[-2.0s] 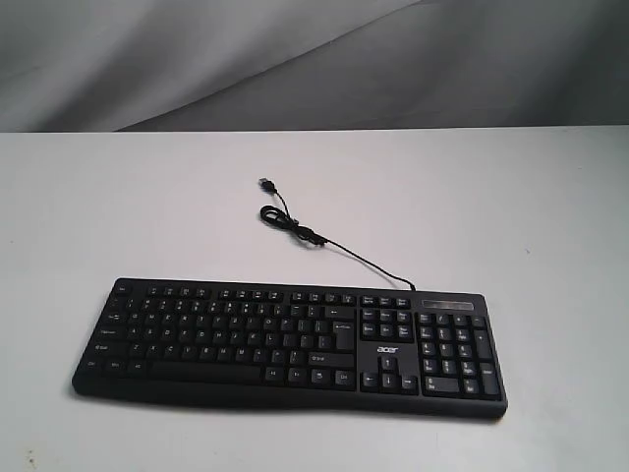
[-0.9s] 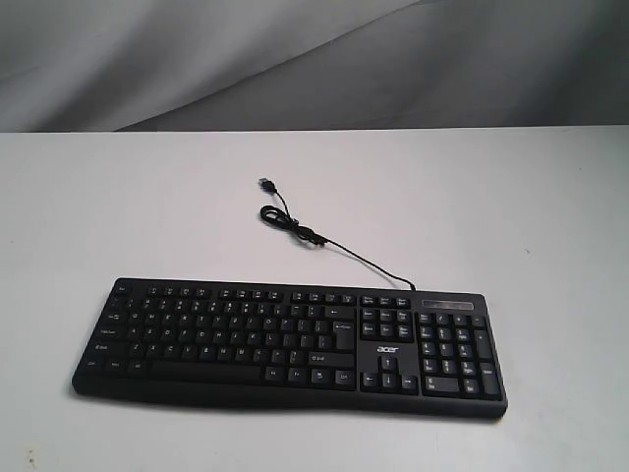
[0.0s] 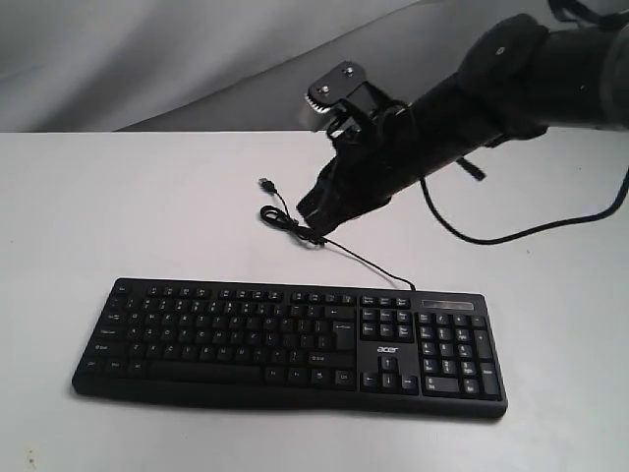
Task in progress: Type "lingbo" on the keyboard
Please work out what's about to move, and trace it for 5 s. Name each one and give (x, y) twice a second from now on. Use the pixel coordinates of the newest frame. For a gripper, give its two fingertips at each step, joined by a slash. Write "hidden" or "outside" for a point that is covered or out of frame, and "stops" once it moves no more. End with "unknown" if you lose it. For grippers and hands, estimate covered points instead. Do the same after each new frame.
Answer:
robot's right gripper: (301, 209)/(301, 209) (252, 300)/(252, 300) (258, 321)/(258, 321) (258, 331)/(258, 331) (260, 334)/(260, 334) (261, 333)/(261, 333) (241, 309)/(241, 309) (244, 313)/(244, 313) (245, 316)/(245, 316) (220, 329)/(220, 329) (215, 345)/(215, 345)

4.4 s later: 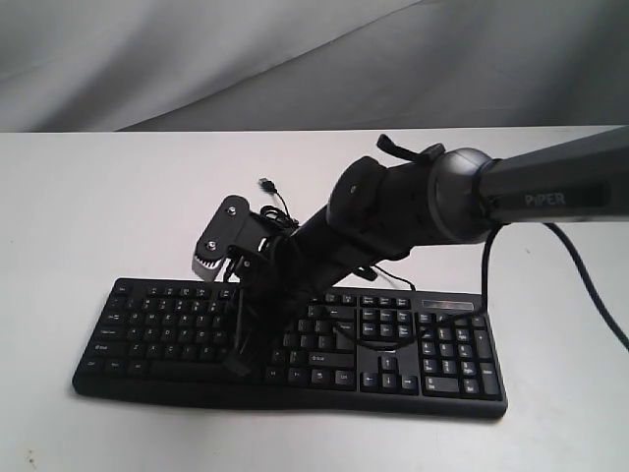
robot's right gripper: (227, 322)/(227, 322) (215, 345)/(215, 345) (214, 341)/(214, 341) (189, 324)/(189, 324) (191, 328)/(191, 328) (189, 329)/(189, 329) (189, 339)/(189, 339) (194, 349)/(194, 349) (233, 303)/(233, 303) (257, 312)/(257, 312) (262, 315)/(262, 315)

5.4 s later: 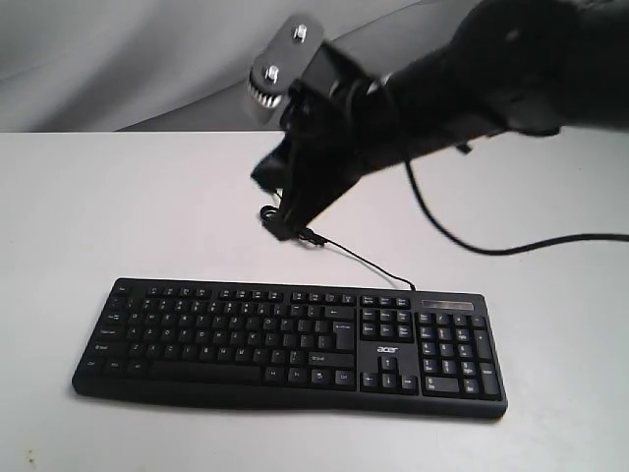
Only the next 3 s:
robot's right gripper: (261, 167)/(261, 167) outside outside outside outside outside outside

